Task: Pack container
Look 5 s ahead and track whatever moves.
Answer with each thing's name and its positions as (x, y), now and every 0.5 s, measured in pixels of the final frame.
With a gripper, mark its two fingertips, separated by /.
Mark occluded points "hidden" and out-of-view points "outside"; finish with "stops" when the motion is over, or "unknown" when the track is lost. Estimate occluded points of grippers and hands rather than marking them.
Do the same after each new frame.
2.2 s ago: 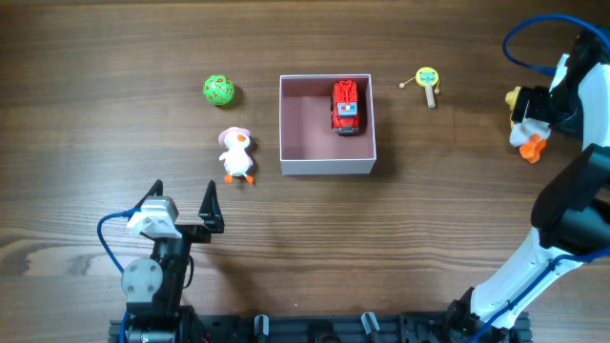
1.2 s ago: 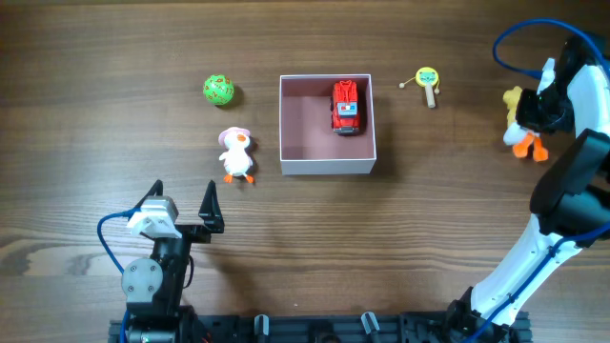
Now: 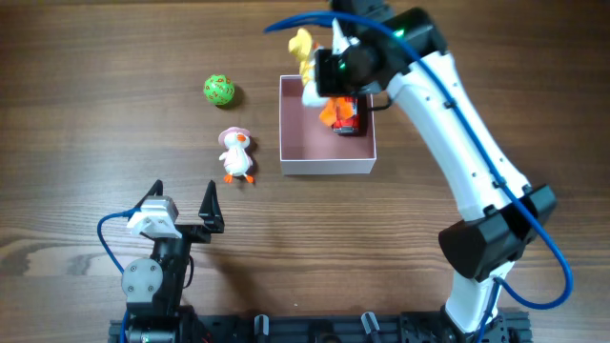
white plush duck with yellow hat: (315, 81) (305, 85) (304, 103) (303, 108) (301, 110) (300, 111) (301, 115) stops
robot's right gripper: (324, 86)/(328, 85) (309, 92)/(312, 92) (308, 108)/(311, 109) (307, 118)/(310, 118) (301, 114)/(311, 115) (297, 114)/(313, 117) (285, 113)/(323, 119) (284, 111)/(327, 118) (349, 99)/(396, 105) (365, 115)/(397, 114) (369, 121)/(376, 120)

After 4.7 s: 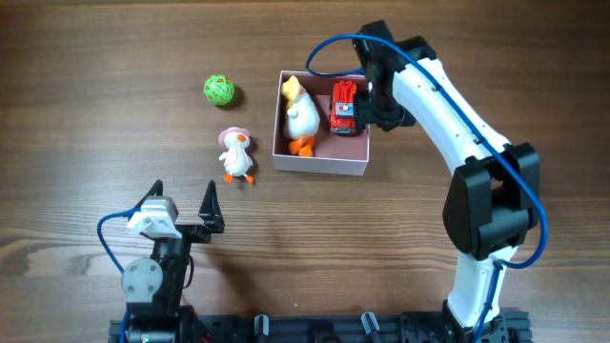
robot's right gripper: (365, 125)/(394, 123) (371, 118)/(372, 118) (371, 117)/(371, 117) (371, 117)/(371, 117) (372, 117)/(372, 117) (373, 115)/(373, 115) (368, 114)/(378, 114) (355, 97)/(390, 97) (412, 75)/(461, 81) (517, 76)/(562, 100) (525, 65)/(568, 91)

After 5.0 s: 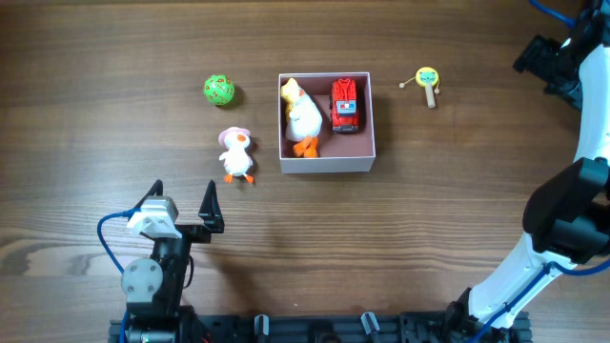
robot's left gripper: (161, 182)/(210, 183) (154, 179)/(205, 179) (156, 169)/(206, 175) (99, 102)/(178, 120) (158, 47)/(214, 59) (203, 106)/(252, 104) (191, 127)/(241, 118) (203, 149)/(248, 139) (208, 149)/(253, 141) (208, 161)/(252, 153) (216, 163)/(258, 156)
robot's right gripper: (525, 65)/(568, 91) (530, 52)/(572, 78) stops

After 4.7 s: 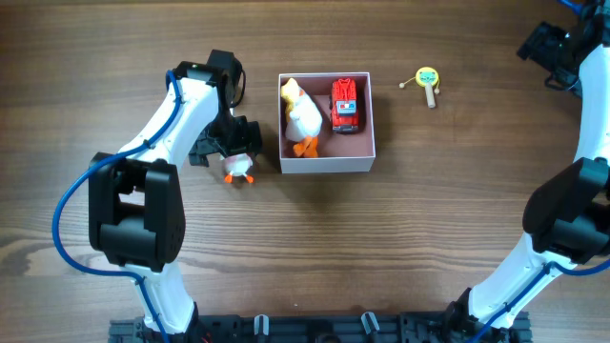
small white duck with pink hat: (236, 154) (236, 154) (238, 154) (238, 155) (250, 136) (270, 104) (292, 94) (316, 99) (331, 105) (330, 113) (332, 119)
robot's left gripper: (211, 164)/(254, 156) (215, 166)/(258, 160) (218, 160)/(259, 153) (230, 159)/(246, 157) (235, 153)/(239, 153) (249, 84)/(250, 84) (310, 119)/(314, 121) (326, 102)/(327, 103) (326, 102)/(326, 103) (324, 108)/(326, 112) (324, 118)/(326, 124)

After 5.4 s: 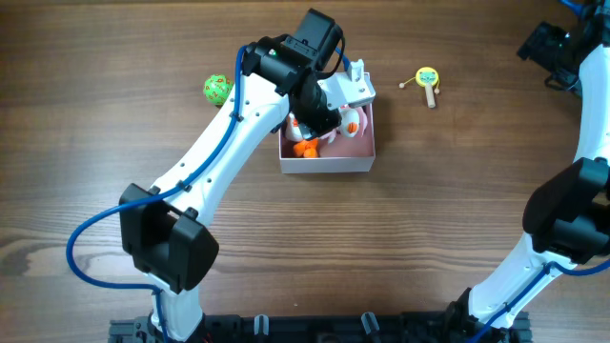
small white duck with pink hat: (335, 123) (336, 129) (332, 137) (324, 145) stops
robot's left gripper: (330, 118)/(332, 124) (330, 130)/(333, 135) (327, 114)/(339, 149) (324, 103)/(339, 144) (237, 44)/(284, 57) (192, 56)/(240, 53) (195, 78)/(241, 75) (177, 85)/(221, 78) (194, 85)/(238, 82) (198, 91)/(240, 88) (201, 100)/(242, 97)

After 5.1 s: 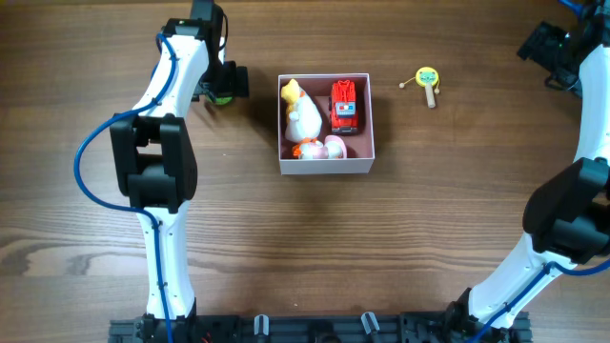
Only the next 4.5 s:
green patterned ball: (219, 91) (220, 90) (231, 92) (287, 103) (343, 114) (342, 123) (344, 126) (349, 130) (354, 134) (354, 134)
robot's left gripper: (202, 98)/(242, 95) (210, 93)/(234, 92) (214, 80)/(225, 80) (265, 55)/(280, 57) (340, 112)/(354, 120) (341, 121)/(355, 129) (340, 116)/(362, 130) (332, 111)/(370, 135) (316, 100)/(357, 118) (214, 77)/(264, 69)

